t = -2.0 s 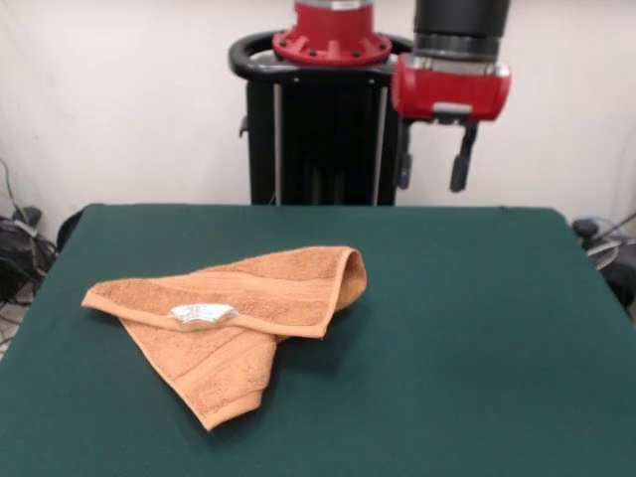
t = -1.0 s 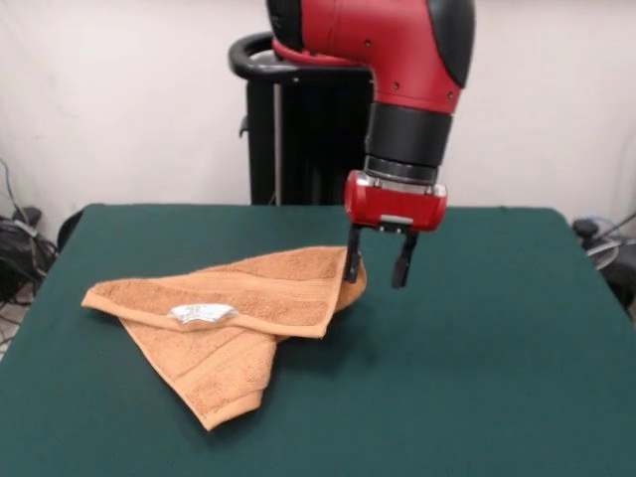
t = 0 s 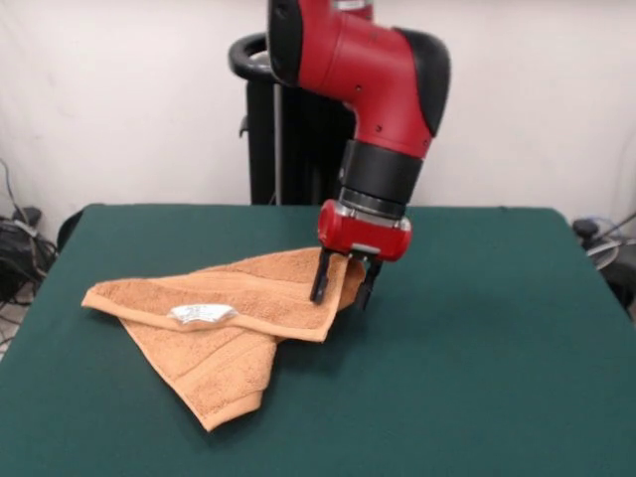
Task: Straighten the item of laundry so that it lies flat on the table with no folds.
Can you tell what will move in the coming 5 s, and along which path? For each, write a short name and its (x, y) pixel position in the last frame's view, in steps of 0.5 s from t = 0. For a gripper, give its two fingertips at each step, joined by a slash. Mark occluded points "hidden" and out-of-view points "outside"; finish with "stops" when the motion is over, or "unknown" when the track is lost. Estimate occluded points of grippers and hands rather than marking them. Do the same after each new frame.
orange towel: (233, 319) (233, 321) (233, 320) (233, 319) (240, 322) (320, 302) (341, 284) (362, 254) (415, 227) (470, 221) (524, 180)
gripper: (356, 304)/(327, 299) (342, 317)/(313, 312) (330, 307)/(302, 300) (315, 301)/(303, 297) (315, 276)/(308, 274) (392, 179)/(386, 174) (375, 153)/(369, 148) (391, 120)/(386, 116) (456, 111)/(450, 107) (503, 104)/(496, 100) (540, 49)/(533, 45)

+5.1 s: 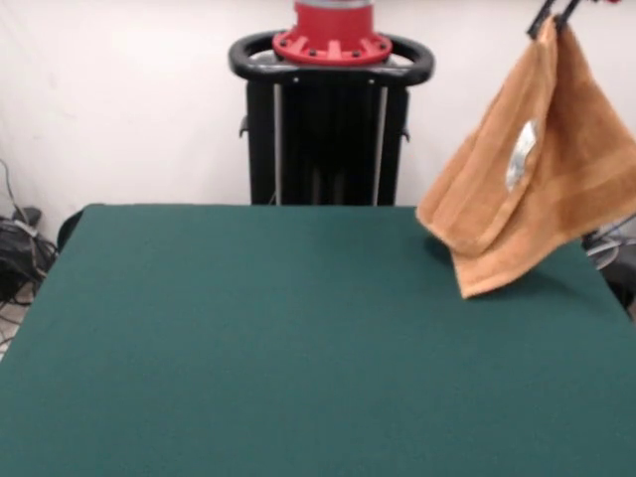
orange towel: (535, 171) (549, 130) (553, 107) (534, 108) (517, 114) (516, 103) (511, 96) (506, 152) (482, 185) (470, 182) (453, 191)
gripper: (544, 36)/(538, 32) outside outside outside outside outside outside (522, 51)/(517, 50) (473, 102)/(467, 100) (463, 100)/(457, 99) (443, 135)/(437, 133)

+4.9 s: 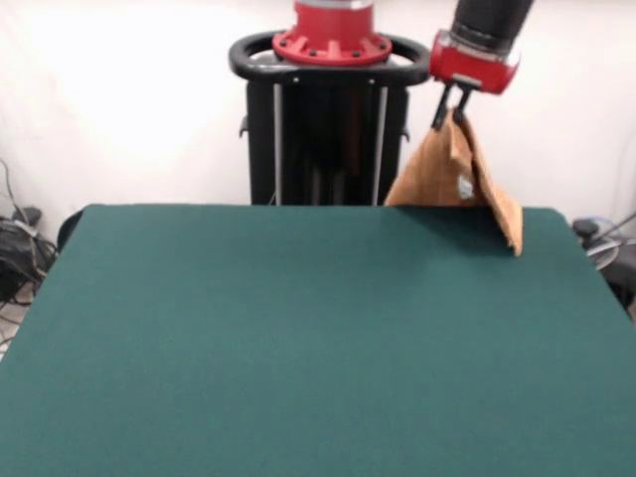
orange towel: (456, 189) (440, 198) (402, 228) (359, 260) (333, 281) (332, 301) (346, 323) (354, 322) (419, 267) (473, 213) (500, 166)
gripper: (445, 132)/(439, 130) (424, 154)/(417, 152) (370, 174)/(362, 171) (307, 199)/(299, 196) (251, 235)/(242, 233) (246, 282)/(237, 280) (336, 295)/(327, 294) (376, 277)/(366, 275) (490, 149)/(483, 147) (528, 72)/(521, 69) (533, 37)/(526, 34)

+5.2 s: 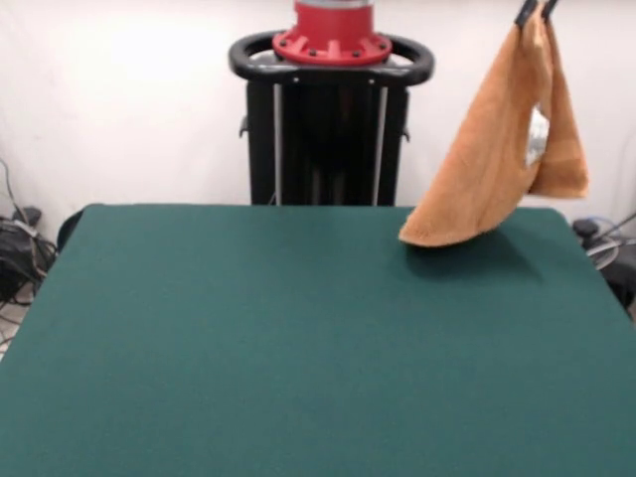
orange towel: (503, 149) (477, 163) (390, 226) (331, 272) (279, 368) (277, 374) stops
gripper: (531, 27)/(524, 24) (503, 45)/(496, 42) (389, 93)/(381, 89) (318, 142)/(311, 138) (363, 173)/(328, 156) (431, 162)/(394, 149) (451, 182)/(414, 169) (455, 234)/(419, 222) (428, 268)/(396, 255) (396, 282)/(366, 268) (379, 293)/(349, 279)

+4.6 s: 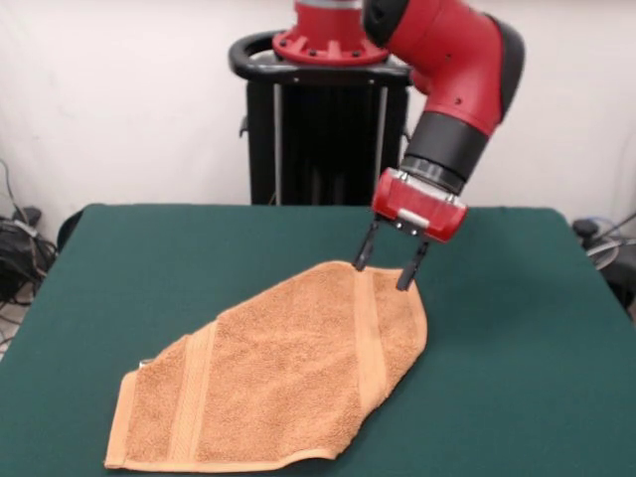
orange towel: (277, 374) (277, 374) (279, 373) (281, 373) (283, 372) (285, 371) (292, 367) (317, 353) (337, 331) stops
gripper: (394, 283)/(364, 269) (376, 297)/(345, 284) (382, 314)/(352, 304) (402, 311)/(373, 303) (422, 313)/(393, 307) (417, 314)/(400, 311) (417, 312)/(410, 311) (430, 280)/(423, 279) (431, 222)/(425, 221) (398, 230)/(392, 229) (419, 230)/(391, 227)

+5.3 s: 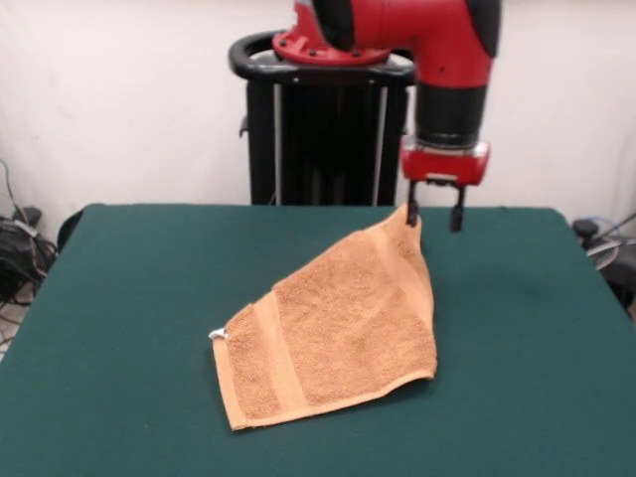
gripper: (450, 225)/(420, 222) (494, 233)/(461, 229) (482, 271)/(449, 264) (473, 297)/(442, 288) (467, 279)/(437, 266) (445, 313)/(414, 293) (478, 391)/(444, 369) (461, 381)/(430, 358) (485, 338)/(457, 316) (496, 327)/(467, 306) (460, 314)/(437, 292)

